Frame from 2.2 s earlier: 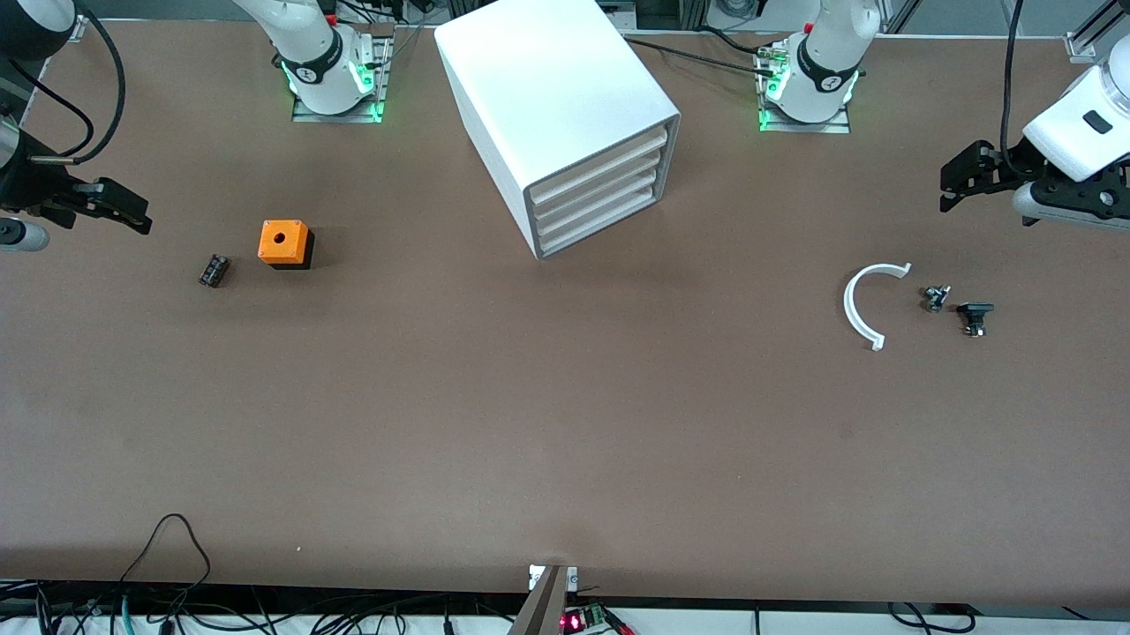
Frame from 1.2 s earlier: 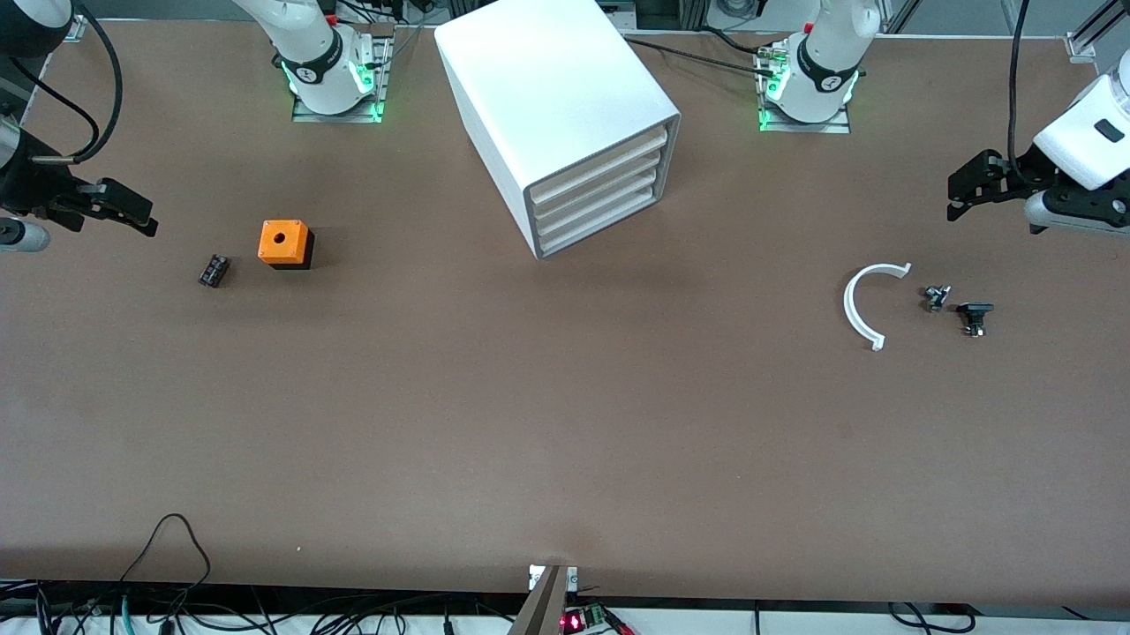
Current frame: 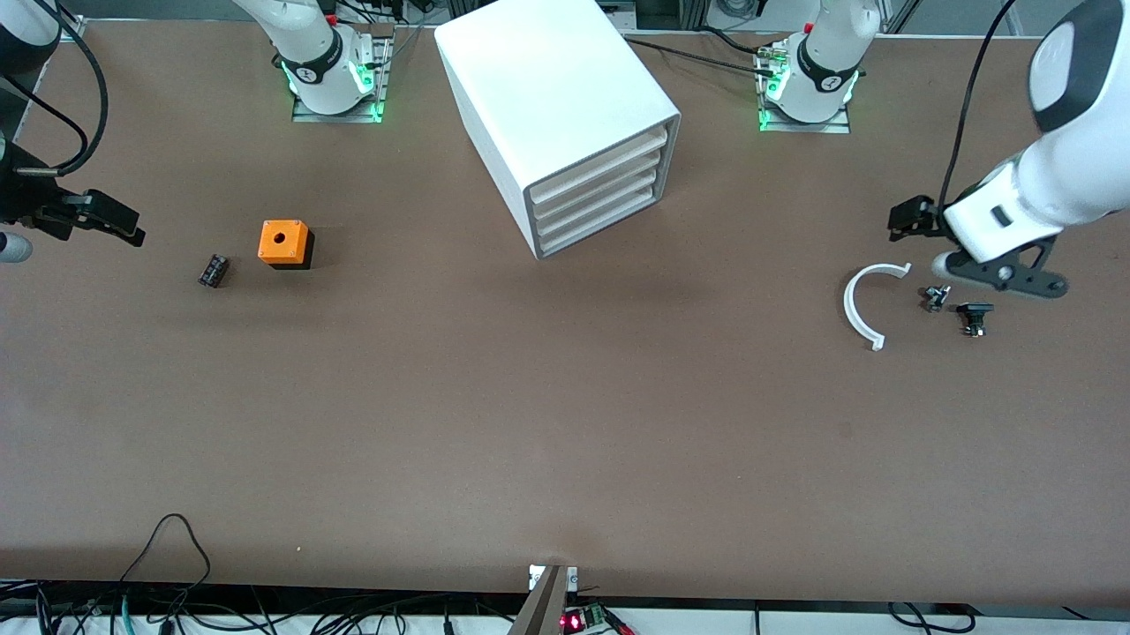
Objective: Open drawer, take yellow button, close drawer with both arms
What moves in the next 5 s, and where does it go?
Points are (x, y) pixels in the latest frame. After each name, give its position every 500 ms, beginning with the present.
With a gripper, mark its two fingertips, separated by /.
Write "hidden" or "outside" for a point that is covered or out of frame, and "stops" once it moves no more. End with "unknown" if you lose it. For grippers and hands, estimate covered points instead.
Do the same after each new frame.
white drawer: (569, 101) (569, 101) (569, 101) (569, 101) (569, 101) (570, 105) (596, 149) (632, 207) (639, 219) stops
yellow push button with black body: hidden hidden hidden hidden hidden hidden (625, 201) (638, 223) (646, 236) stops
robot's left gripper: (892, 236)/(956, 251) (789, 213)/(832, 230) (696, 169)/(721, 188) (629, 150)/(651, 169) (621, 141)/(639, 154) (622, 142)/(628, 146) (652, 187)/(657, 190) (698, 250)/(704, 253) (743, 276)/(773, 291) (858, 290)/(905, 310) (965, 245)/(1008, 262)
robot's right gripper: (71, 234)/(138, 241) (73, 236)/(140, 243) (68, 236)/(134, 242) (68, 236)/(134, 242) (75, 234)/(140, 241) (108, 249)/(171, 253) (166, 260)/(229, 258) (271, 262)/(329, 248) (406, 238)/(458, 208) (543, 211)/(583, 170) (611, 252)/(634, 199)

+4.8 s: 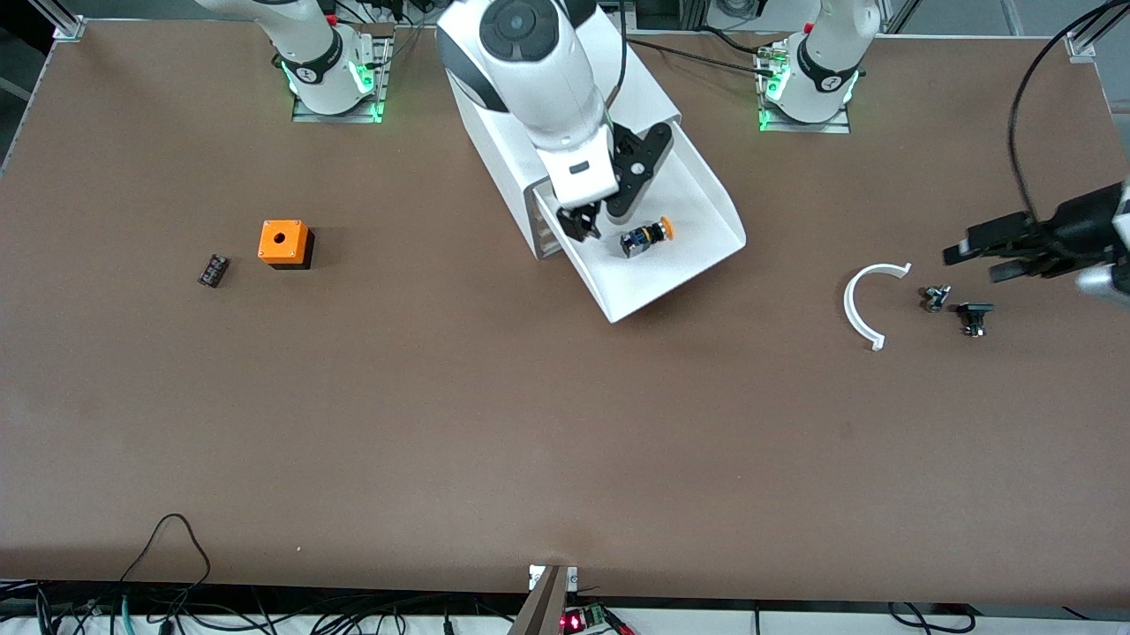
yellow push button with black body: (646, 236) (646, 236) (646, 236) (646, 236) (646, 236) (646, 236) (646, 235) (645, 232) (579, 291) (455, 360) (330, 354)
robot's left gripper: (940, 262)/(984, 278) (953, 245)/(996, 263) (951, 245)/(994, 264) (934, 246)/(971, 266) (893, 245)/(915, 265) (871, 242)/(889, 260) (857, 244)/(875, 259) (854, 266)/(878, 274) (756, 302)/(796, 293) (676, 314)/(717, 295) (647, 293)/(690, 275)
robot's right gripper: (593, 233)/(624, 183) (626, 240)/(634, 186) (629, 243)/(623, 190) (628, 262)/(622, 211) (636, 262)/(629, 214) (639, 251)/(635, 222) (642, 245)/(639, 227) (648, 242)/(646, 223) (588, 281)/(599, 261) (429, 363)/(445, 350) (317, 342)/(335, 337)

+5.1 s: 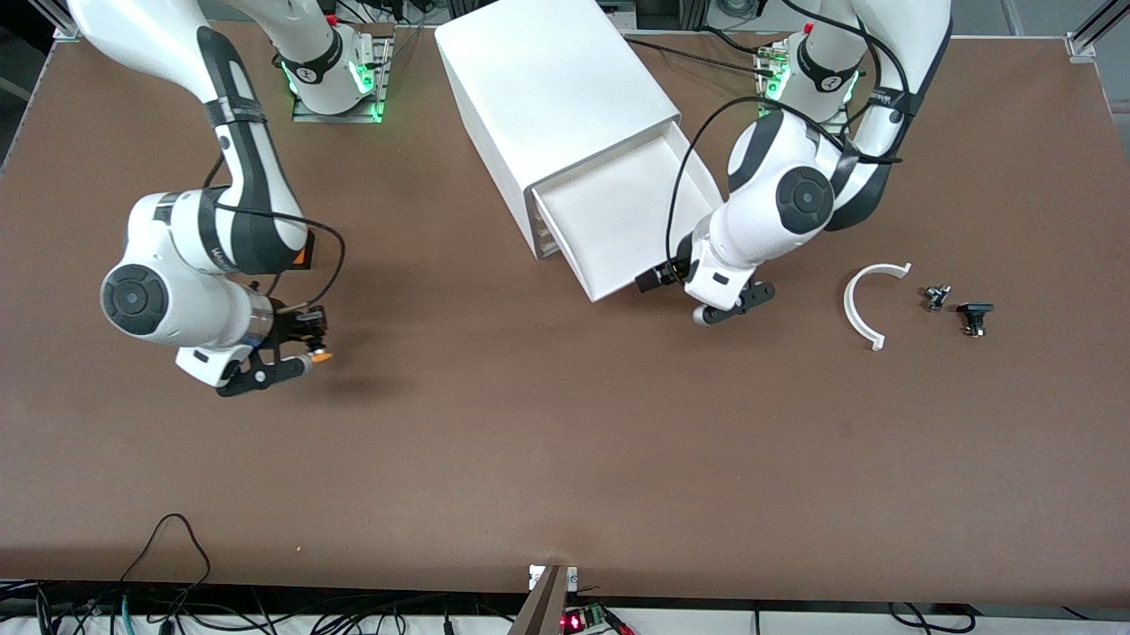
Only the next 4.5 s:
white drawer: (627, 199) (598, 154) (580, 123) (570, 104) stops
yellow push button with black body: (311, 351) hidden (252, 349) (267, 331) (269, 324) stops
robot's left gripper: (642, 286)/(686, 269) (616, 235)/(662, 224) (595, 200)/(642, 191) (586, 185)/(633, 177) (617, 236)/(661, 221) (751, 331)/(779, 300) (911, 264)/(948, 242) (896, 196)/(962, 182) (920, 212)/(989, 195) (924, 223)/(994, 209)
robot's right gripper: (302, 337)/(320, 331) (261, 331)/(278, 324) (232, 347)/(249, 338) (253, 323)/(269, 315) (238, 324)/(278, 304) (244, 316)/(299, 302) (218, 263)/(286, 262) (77, 247)/(154, 260) (64, 238)/(140, 243) (76, 211)/(148, 216)

